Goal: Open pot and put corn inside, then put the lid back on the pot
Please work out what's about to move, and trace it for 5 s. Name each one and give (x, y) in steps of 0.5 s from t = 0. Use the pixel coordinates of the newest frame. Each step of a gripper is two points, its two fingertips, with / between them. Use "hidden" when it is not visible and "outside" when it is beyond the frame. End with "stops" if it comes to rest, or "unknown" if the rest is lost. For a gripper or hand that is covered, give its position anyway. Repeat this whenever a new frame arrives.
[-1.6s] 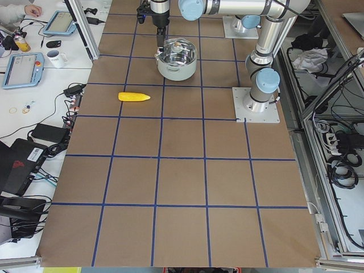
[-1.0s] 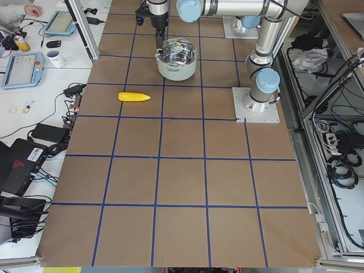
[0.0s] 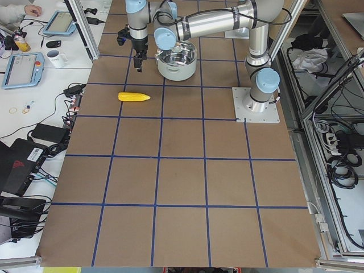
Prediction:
yellow corn cob: (134, 97) (134, 97) (134, 97) (134, 97) (133, 97) (133, 98) (133, 97) (133, 94) (133, 91) (140, 76) (152, 51)
glass pot lid: (177, 51) (177, 51) (177, 51) (177, 51) (177, 51) (177, 51) (176, 46) (174, 35) (172, 25) hidden hidden
robot's left gripper: (140, 72)/(145, 61) (134, 85)/(138, 74) (132, 97)/(136, 86) (133, 105)/(137, 94) (134, 106)/(136, 94) (134, 105)/(135, 94) (135, 105)/(135, 93) (136, 105)/(136, 96) (135, 100)/(135, 95) (139, 82)/(139, 78) (149, 52)/(149, 48)
robot's right gripper: outside (165, 16)/(167, 9) (169, 38)/(172, 30) (171, 47)/(173, 38) (172, 49)/(174, 40) (173, 49)/(174, 42) (173, 49)/(174, 44) (173, 48)/(174, 43) (167, 29)/(168, 25) outside outside

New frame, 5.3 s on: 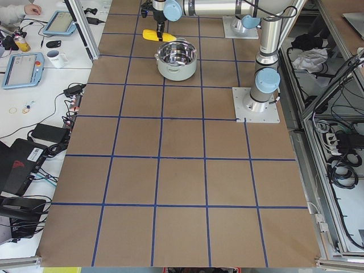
yellow corn cob: (159, 36) (167, 44) (175, 51) (175, 52) (176, 58) stops
robot's left gripper: (160, 42)/(161, 39) (172, 49)/(173, 46) (177, 55)/(178, 52) (177, 56)/(178, 52) (173, 55)/(175, 46) (159, 55)/(160, 44) (153, 62)/(152, 50) (154, 59)/(153, 48) stops
robot's right gripper: outside outside outside outside outside outside outside (177, 9)/(178, 5) (172, 38)/(173, 33) (169, 45)/(170, 40) (172, 47)/(173, 43)

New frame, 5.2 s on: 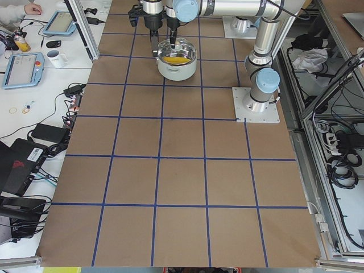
robot's left gripper: (155, 57)/(154, 46) (156, 57)/(155, 46) (157, 57)/(156, 46) (156, 58)/(155, 47) (157, 58)/(156, 47) (157, 57)/(155, 47) (156, 54)/(156, 43) (158, 45)/(159, 35) (158, 43)/(160, 33) stops
robot's right gripper: (172, 48)/(173, 43) (173, 48)/(174, 43) (173, 48)/(174, 44) (173, 49)/(174, 45) (171, 47)/(173, 40) (166, 21)/(169, 14) outside outside outside outside outside

